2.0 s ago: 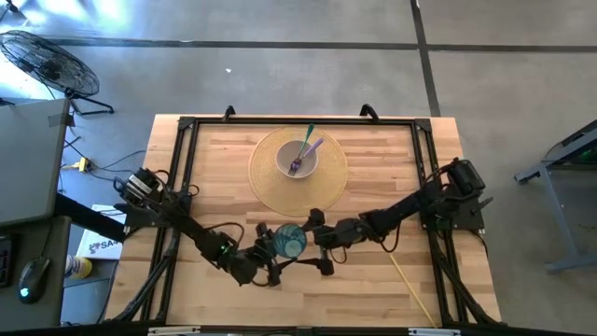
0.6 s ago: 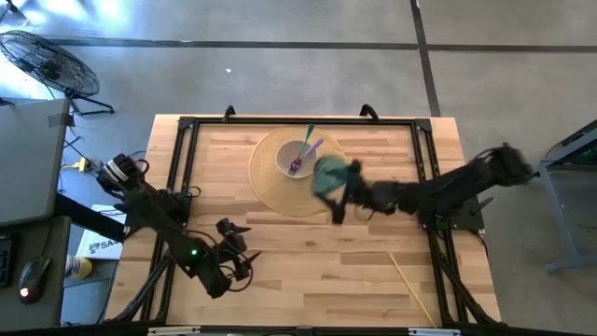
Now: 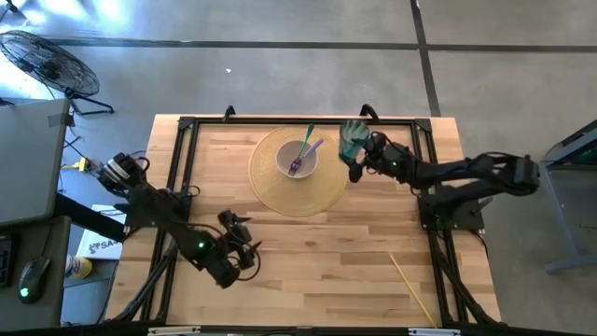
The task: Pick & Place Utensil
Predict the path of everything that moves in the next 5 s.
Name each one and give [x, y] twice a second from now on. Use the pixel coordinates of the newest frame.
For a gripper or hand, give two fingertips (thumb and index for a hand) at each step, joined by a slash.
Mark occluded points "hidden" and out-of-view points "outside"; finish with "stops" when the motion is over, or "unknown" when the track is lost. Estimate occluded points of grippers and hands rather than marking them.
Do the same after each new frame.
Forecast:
teal plastic cup: [353, 139] [342, 138] [334, 141] [335, 143] [336, 142] [335, 136] stops
robot's left gripper: [252, 219]/[262, 241] [254, 214]/[264, 235] [254, 214]/[264, 235] [254, 214]/[264, 235] [254, 214]/[264, 235] [254, 215]/[264, 236] [248, 211]/[259, 232] [240, 204]/[249, 226] [238, 215]/[246, 237] [233, 225]/[239, 248] [233, 225]/[239, 248]
robot's right gripper: [339, 155]/[349, 141] [330, 152]/[340, 139] [325, 155]/[335, 142] [325, 157]/[337, 142] [333, 159]/[345, 143] [337, 153]/[352, 139] [345, 166]/[359, 152] [361, 209]/[373, 194] [386, 251]/[402, 240] [389, 267]/[401, 257] [394, 265]/[399, 261]

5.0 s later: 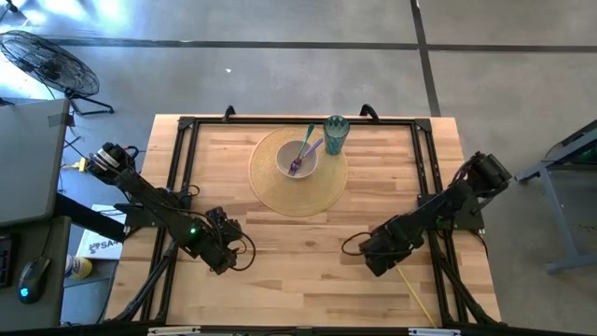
yellow straw: [412, 290] [397, 281] [380, 269] [358, 191] [380, 118] [346, 121] [339, 131] [333, 138] stops
robot's left gripper: [233, 225]/[239, 248] [233, 225]/[239, 248] [235, 226]/[241, 249] [241, 231]/[246, 254] [242, 233]/[247, 256] [242, 233]/[247, 256] [242, 233]/[247, 256] [242, 233]/[247, 256] [242, 233]/[247, 256] [249, 224]/[253, 247] [262, 192]/[270, 214]
robot's right gripper: [394, 265]/[399, 261] [396, 263]/[397, 263] [365, 235]/[365, 235] [361, 178]/[361, 177] [390, 109]/[390, 109] [352, 104]/[352, 104] [335, 115]/[339, 113] [357, 121]/[367, 113] [358, 182]/[363, 171] [349, 201]/[352, 192] [367, 210]/[363, 198]

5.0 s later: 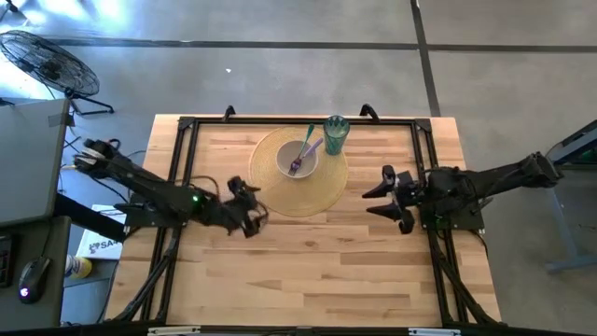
human hand: outside outside outside outside outside outside outside outside outside [48, 304]/[13, 281] [47, 294]/[27, 275]
robot's left gripper: [262, 192]/[270, 214] [243, 164]/[253, 185] [224, 154]/[234, 174] [220, 155]/[229, 175] [227, 166]/[235, 187] [226, 164]/[234, 185] [229, 165]/[237, 187] [230, 166]/[238, 188] [230, 166]/[238, 187] [230, 166]/[238, 187] [233, 172]/[239, 194]
robot's right gripper: [367, 210]/[363, 198] [397, 214]/[389, 200] [420, 214]/[409, 200] [427, 220]/[416, 207] [391, 203]/[386, 190] [371, 186]/[372, 175] [370, 191]/[371, 180] stops

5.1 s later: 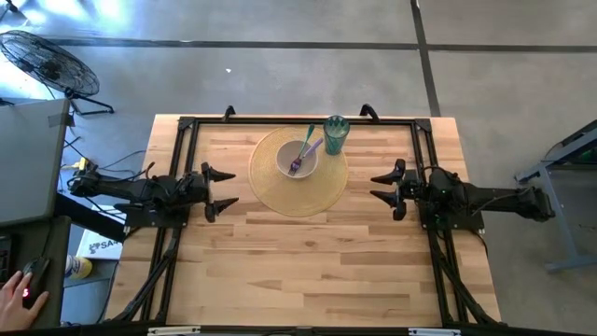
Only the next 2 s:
robot's left gripper: [235, 175]/[239, 197] [239, 193]/[235, 216] stops

